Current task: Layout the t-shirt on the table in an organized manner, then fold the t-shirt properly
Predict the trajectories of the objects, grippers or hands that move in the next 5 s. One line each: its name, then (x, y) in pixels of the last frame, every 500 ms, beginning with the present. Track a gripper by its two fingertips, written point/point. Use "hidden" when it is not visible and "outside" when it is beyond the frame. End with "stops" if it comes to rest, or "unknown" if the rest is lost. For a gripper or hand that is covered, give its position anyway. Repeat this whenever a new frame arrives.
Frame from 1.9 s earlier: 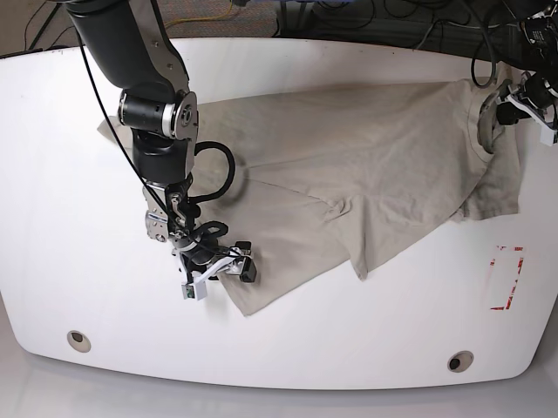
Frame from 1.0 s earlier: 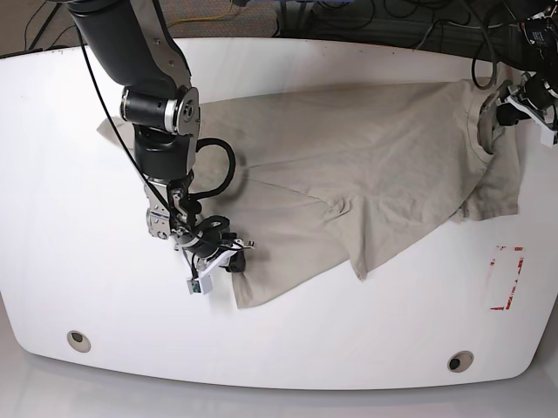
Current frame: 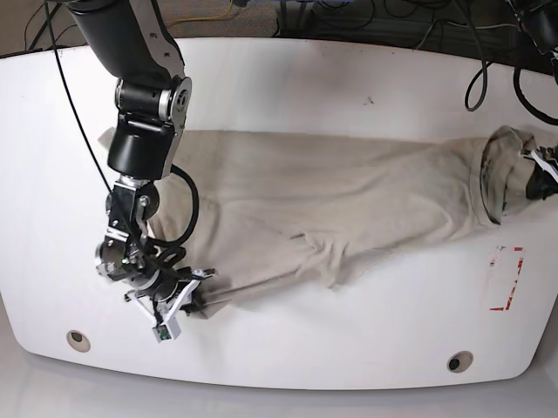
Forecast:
beige t-shirt: (314, 202) (332, 357) hidden (240, 341) (117, 327) (83, 320) (105, 325) (166, 342) (267, 327) (256, 298) (259, 278)
robot's left gripper: (533, 206)/(532, 205) outside outside outside outside outside outside outside outside outside outside
robot's right gripper: (194, 310)/(193, 311) (140, 401)/(139, 402) outside outside outside outside outside outside outside outside (124, 360)/(123, 361)

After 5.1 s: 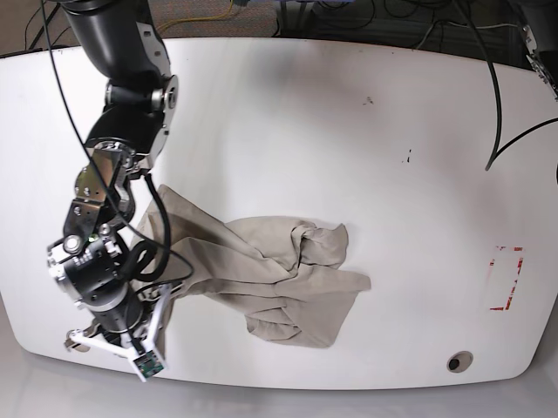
beige t-shirt: (262, 274) (279, 280) (286, 266) (292, 251) (295, 243) stops
robot's left gripper: outside outside outside outside outside (529, 273)/(528, 272) (454, 246)/(437, 235) (414, 229)/(381, 209) (383, 209)/(350, 193) (389, 219)/(356, 203) (396, 218)/(364, 207)
robot's right gripper: (141, 354)/(140, 354) (243, 354)/(242, 355) (316, 297)/(310, 304) (336, 250)/(293, 304) (319, 262)/(271, 312) (271, 285)/(219, 317) (207, 266)/(157, 288) (192, 246)/(141, 266) (193, 235)/(141, 255) (190, 230)/(139, 250) (191, 230)/(139, 250)

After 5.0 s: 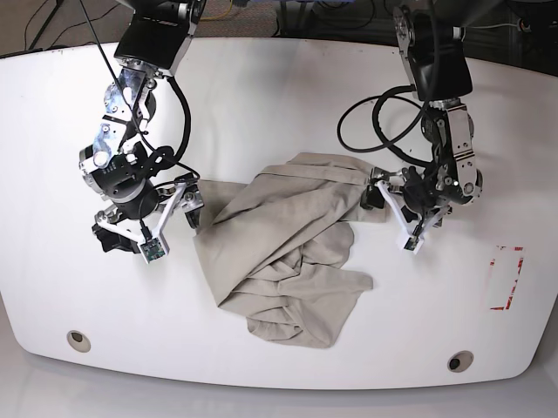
beige t-shirt: (292, 244) (292, 244) (293, 243) (316, 238) (349, 228) (369, 216) (384, 208) (397, 202) (408, 199) stops
robot's left gripper: (396, 218)/(364, 207) (371, 213)/(362, 211) (378, 207)/(377, 207) (438, 222)/(437, 222) (480, 207)/(479, 207) (503, 186)/(502, 186) (537, 174)/(536, 173) (556, 152)/(556, 152) outside stops
robot's right gripper: (191, 230)/(139, 250) (190, 230)/(139, 250) (191, 237)/(140, 257) (190, 243)/(142, 256) (228, 276)/(185, 284) (266, 291)/(228, 292) (284, 284)/(248, 282) (303, 278)/(268, 275) (316, 268)/(285, 265) (317, 265)/(292, 262) (303, 257)/(301, 257)

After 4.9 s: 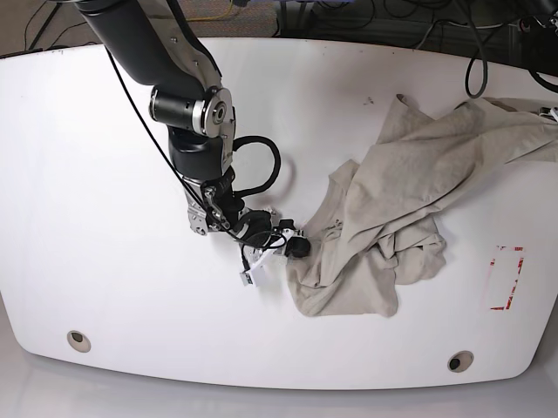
beige t-shirt: (408, 199) (397, 199) (386, 199) (365, 192) (358, 215) (365, 298) (343, 375) (316, 391) (308, 326) (296, 228) (296, 202)
robot's left gripper: outside outside (555, 157)/(554, 157) (546, 180)/(545, 180) (556, 251)/(556, 251) outside outside outside outside outside/(556, 207) (553, 172)/(552, 172)
robot's right gripper: (305, 258)/(299, 258) (298, 263)/(297, 263) (242, 264)/(240, 264) (184, 237)/(183, 238) (148, 280)/(146, 281) (116, 378)/(114, 378) outside outside (59, 300)/(57, 300) (105, 187)/(104, 187) (111, 157)/(109, 158)

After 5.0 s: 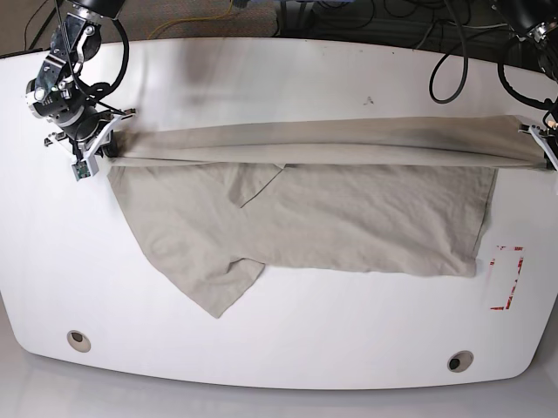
beige t-shirt: (296, 202) (296, 199) (298, 191) (300, 183) (302, 179) (302, 179) (302, 179) (302, 179) (302, 179) (302, 186) (302, 194)
robot's left gripper: (553, 172)/(552, 172) (552, 169)/(551, 168) (544, 171)/(543, 170) (545, 159)/(545, 158) (547, 140)/(541, 137) outside/(543, 128) outside/(553, 173) (530, 214)/(491, 198) (492, 185)/(491, 184) (491, 177)/(490, 177) (490, 178)/(490, 177)
robot's right gripper: (111, 157)/(109, 158) (110, 147)/(108, 148) (107, 125)/(105, 126) (117, 108)/(96, 112) (120, 102)/(93, 108) (102, 97)/(75, 102) (74, 126)/(47, 129) (114, 170)/(103, 172) (136, 155)/(134, 155) (134, 166)/(132, 167) (132, 201)/(131, 201)

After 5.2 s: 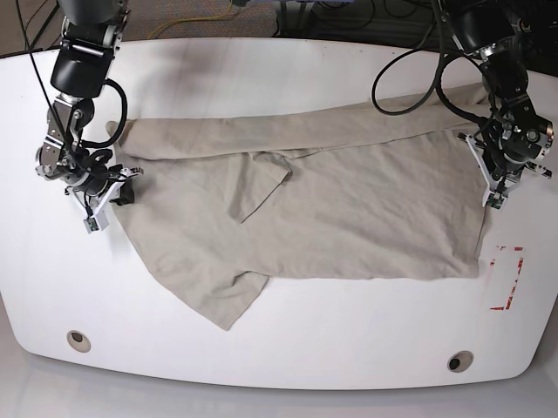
robot's left gripper: (490, 178)/(490, 177) (491, 178)/(490, 178) (491, 178)/(490, 178) (492, 180)/(492, 180) (493, 177)/(492, 176) (512, 166)/(511, 165) (512, 166)/(511, 165) (543, 142)/(526, 139) (554, 132)/(522, 131) (532, 125)/(501, 124) (518, 127)/(500, 127)
robot's right gripper: (129, 205)/(127, 205) (99, 198)/(85, 201) (127, 167)/(114, 170) (135, 135)/(121, 139) (140, 113)/(126, 118) (127, 121)/(113, 127) (130, 127)/(101, 137) (141, 128)/(113, 138) (144, 126)/(115, 136) (149, 124)/(120, 134) (149, 124)/(121, 133)

